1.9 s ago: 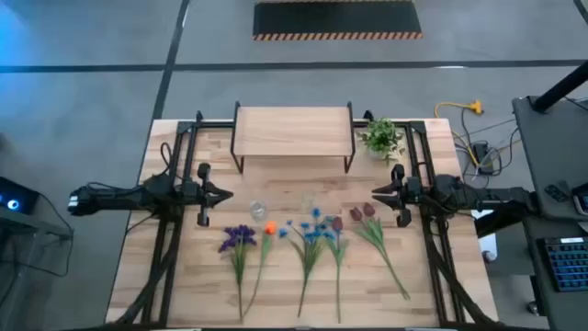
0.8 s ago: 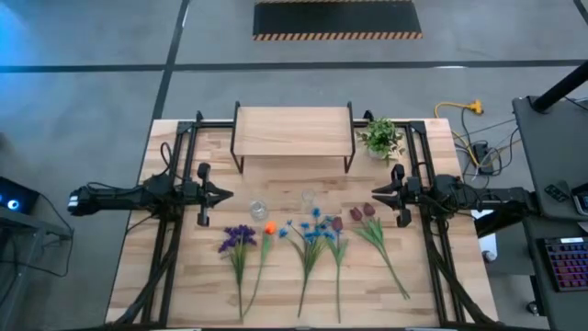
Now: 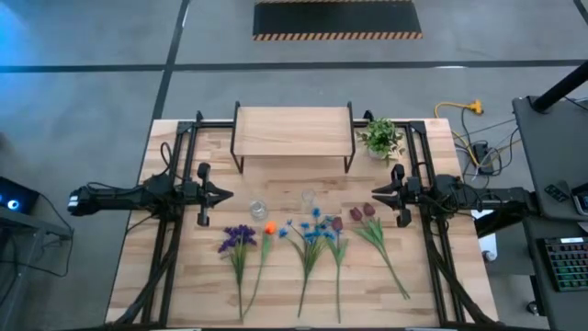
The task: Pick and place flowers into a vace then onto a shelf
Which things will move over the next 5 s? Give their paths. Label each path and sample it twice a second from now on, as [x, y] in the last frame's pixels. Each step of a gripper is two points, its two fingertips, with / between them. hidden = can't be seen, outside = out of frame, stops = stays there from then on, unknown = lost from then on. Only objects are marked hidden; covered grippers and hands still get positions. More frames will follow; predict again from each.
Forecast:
robot's left gripper: [235, 197]/[235, 197] [235, 195]/[235, 195] [225, 185]/[225, 185] [205, 172]/[205, 172] [191, 171]/[191, 171] [189, 185]/[189, 185] [199, 192]/[199, 192] [225, 198]/[224, 198] [235, 202]/[235, 202] [251, 206]/[251, 206] [254, 215]/[254, 215]
robot's right gripper: [372, 196]/[371, 193] [377, 190]/[376, 187] [396, 164]/[394, 163] [386, 186]/[384, 184] [376, 198]/[373, 196] [343, 208]/[342, 205] [344, 218]/[343, 215] [344, 225]/[344, 221] [342, 229]/[341, 225] [337, 233]/[337, 229] [337, 232]/[337, 229]

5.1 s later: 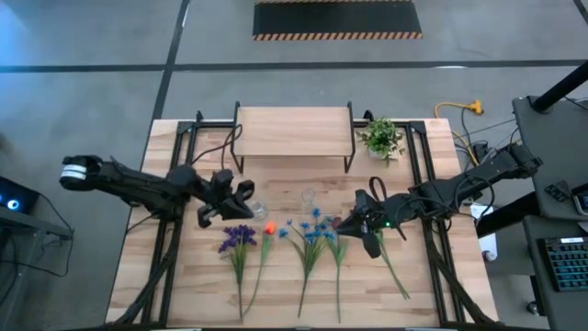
robot's left gripper: [254, 216]/[254, 216] [272, 220]/[272, 220] [260, 219]/[260, 219] [248, 232]/[248, 232] [257, 273]/[257, 273] [259, 264]/[258, 273] [247, 275]/[249, 282] [228, 285]/[230, 289] [218, 272]/[219, 277] [223, 259]/[225, 263] [225, 255]/[227, 259]
robot's right gripper: [337, 232]/[337, 229] [337, 232]/[337, 229] [337, 231]/[337, 227] [337, 230]/[337, 227] [335, 227]/[335, 223] [335, 227]/[335, 223] [336, 232]/[335, 228] [348, 237]/[348, 234] [380, 231]/[383, 228] [388, 235]/[392, 233] [379, 227]/[387, 223]

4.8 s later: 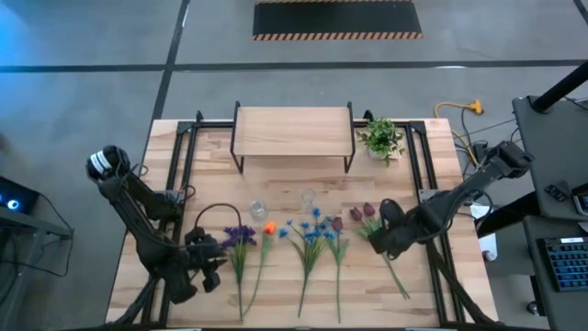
dark purple tulip: [381, 246] [381, 246] [381, 246] [381, 246] [381, 245] [382, 244] [383, 242] [365, 201] [339, 177] [323, 171] [308, 167]
robot's right gripper: [381, 235]/[387, 231] [377, 220]/[384, 217] [374, 217]/[379, 215] [373, 220]/[377, 218] [373, 221]/[376, 219] [375, 221]/[376, 220] [372, 219]/[372, 219] [357, 190]/[357, 190] [333, 164]/[333, 164] [310, 156]/[310, 156] [307, 153]/[307, 153]

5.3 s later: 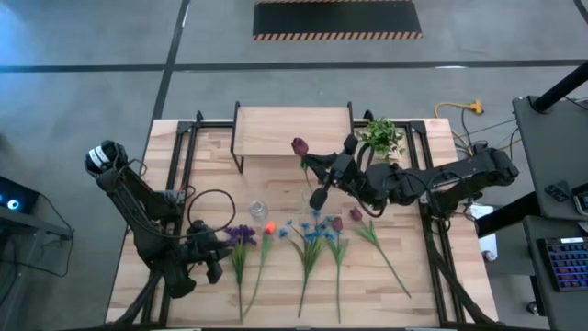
dark purple tulip: [305, 167] [302, 170] [303, 177] [308, 180] [315, 175] stops
robot's right gripper: [302, 156]/[302, 156] [298, 159]/[298, 159] [301, 167]/[301, 167] [303, 174]/[305, 171] [329, 186]/[332, 180] [366, 223]/[368, 220] [370, 235]/[373, 232] [366, 233]/[368, 230] [364, 228]/[367, 226] stops

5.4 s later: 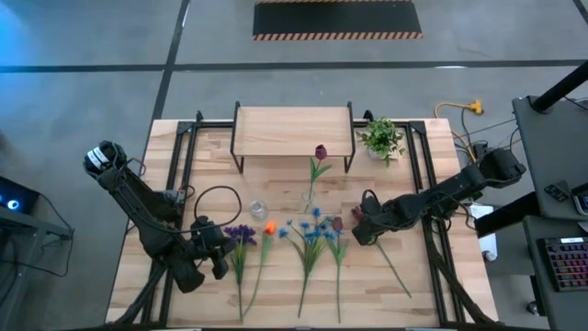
dark purple tulip: [378, 245] [362, 232] [347, 219] [321, 198] [303, 179] [299, 171] [298, 173] [298, 175] [300, 178] [304, 180] [305, 182]
robot's right gripper: [365, 225]/[366, 224] [356, 218]/[356, 218] [333, 204]/[333, 204] [313, 179]/[313, 179] [293, 162]/[293, 162] [289, 159]/[289, 159] [290, 159]/[290, 159] [290, 162]/[290, 162] [293, 167]/[293, 167] [300, 166]/[300, 166] [301, 168]/[302, 166]

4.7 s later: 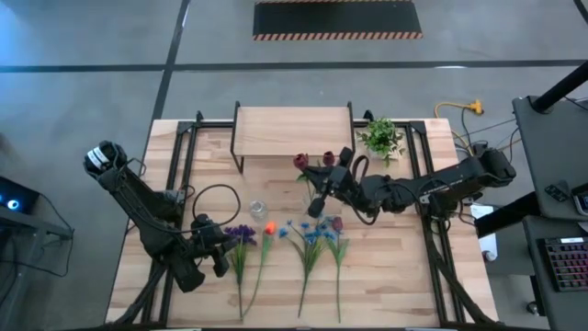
dark purple tulip: [306, 180] [306, 183] [310, 186] [309, 190] [314, 187] [317, 185] stops
robot's left gripper: [235, 238]/[237, 242] [235, 238]/[237, 242] [235, 238]/[237, 242] [235, 238]/[238, 242] [236, 239]/[238, 243] [236, 238]/[238, 242] [237, 237]/[239, 241] [235, 247]/[237, 251] stops
robot's right gripper: [300, 167]/[300, 167] [301, 171]/[303, 167] [310, 172]/[315, 166] [309, 180]/[317, 169] [318, 176]/[328, 165] [323, 175]/[333, 164] [323, 183]/[333, 170] [341, 221]/[348, 207] [346, 248]/[353, 237] [344, 253]/[354, 246] [336, 248]/[346, 243]

